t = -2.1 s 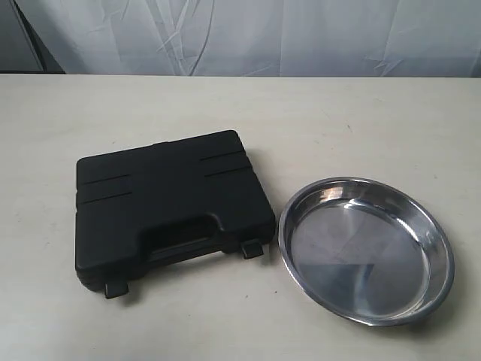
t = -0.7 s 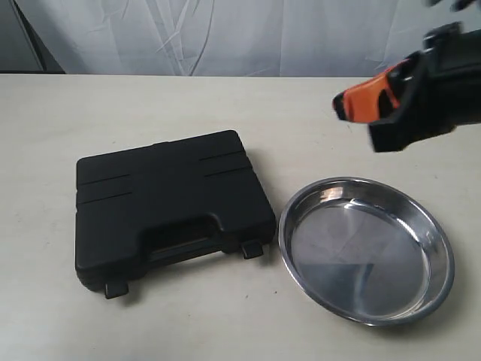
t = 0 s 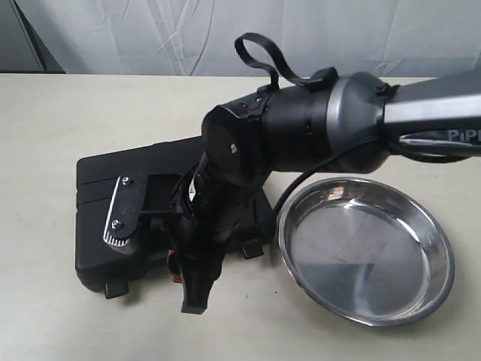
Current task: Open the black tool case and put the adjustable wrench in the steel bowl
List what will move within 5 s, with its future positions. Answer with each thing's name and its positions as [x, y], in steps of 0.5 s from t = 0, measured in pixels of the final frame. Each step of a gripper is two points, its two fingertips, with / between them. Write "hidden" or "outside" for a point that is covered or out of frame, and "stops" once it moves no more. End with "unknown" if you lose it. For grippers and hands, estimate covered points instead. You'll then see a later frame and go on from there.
black tool case: [173, 209] [172, 209] [171, 209] [169, 208] [167, 207] [165, 206] [162, 205] [163, 206] [163, 206] [166, 206] [172, 206]
robot's right gripper: [179, 286]/[183, 249] [188, 280]/[188, 245] [184, 263]/[183, 248] [181, 262]/[181, 246] [175, 258]/[177, 243] [174, 254]/[176, 238] [151, 191]/[151, 190] [163, 214]/[163, 213] [176, 275]/[184, 242] [177, 265]/[180, 249] [169, 251]/[174, 235]

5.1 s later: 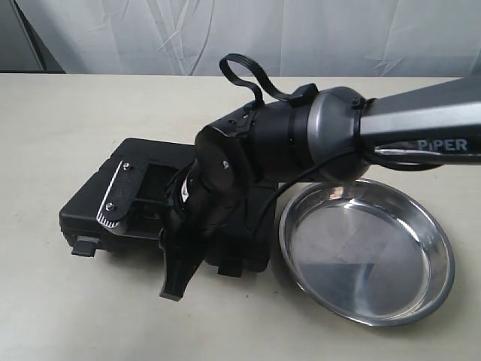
black tool case: [173, 206] [173, 213] [169, 211] [164, 209] [168, 213] [171, 215] [167, 208] [165, 194] [173, 172] [182, 172] [192, 173]
robot's right gripper: [170, 256]/[174, 241] [153, 278]/[160, 265] [163, 268]/[167, 253] [152, 256]/[158, 239] [144, 268]/[151, 253] [177, 281]/[179, 266] [166, 252]/[169, 237] [169, 163]/[169, 150] [194, 98]/[194, 85] [199, 80]/[203, 70] [196, 69]/[203, 57]

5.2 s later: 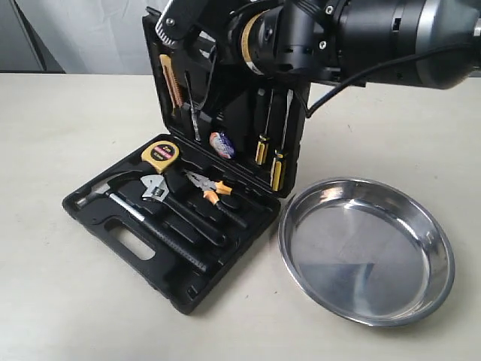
black tool case: [195, 173] [225, 164] [256, 155] [265, 158] stops
black-handled adjustable wrench: [183, 210] [202, 193] [221, 177] [225, 174] [225, 174] [225, 174] [225, 174] [225, 174] [225, 174] [222, 171] [228, 165]
robot's right gripper: [219, 61]/[226, 49] [248, 52]/[256, 39] [288, 17]/outside [265, 29]/[269, 24] [223, 118]/[224, 118] [244, 170]/[244, 170] [254, 85]/[255, 85] [213, 153]/[213, 153] [210, 171]/[231, 160] [215, 176]/[228, 169] [219, 170]/[230, 163]

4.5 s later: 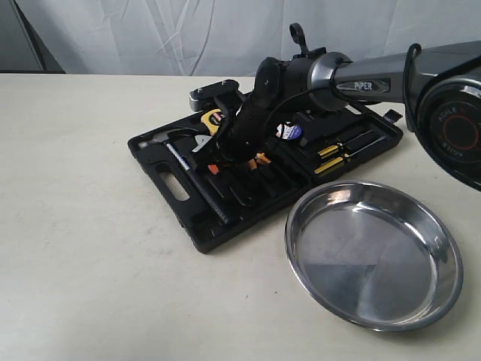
black-handled adjustable wrench: [222, 171] [228, 165] [224, 156] [325, 208] [368, 236] [372, 247] [375, 256] stops
robot's right gripper: [215, 176]/[228, 169] [219, 170]/[230, 163] [217, 162]/[229, 155] [293, 172]/[309, 164] [360, 218]/[378, 212] [363, 246]/[380, 241] [363, 237]/[391, 229] [417, 235]/[417, 235] outside outside outside

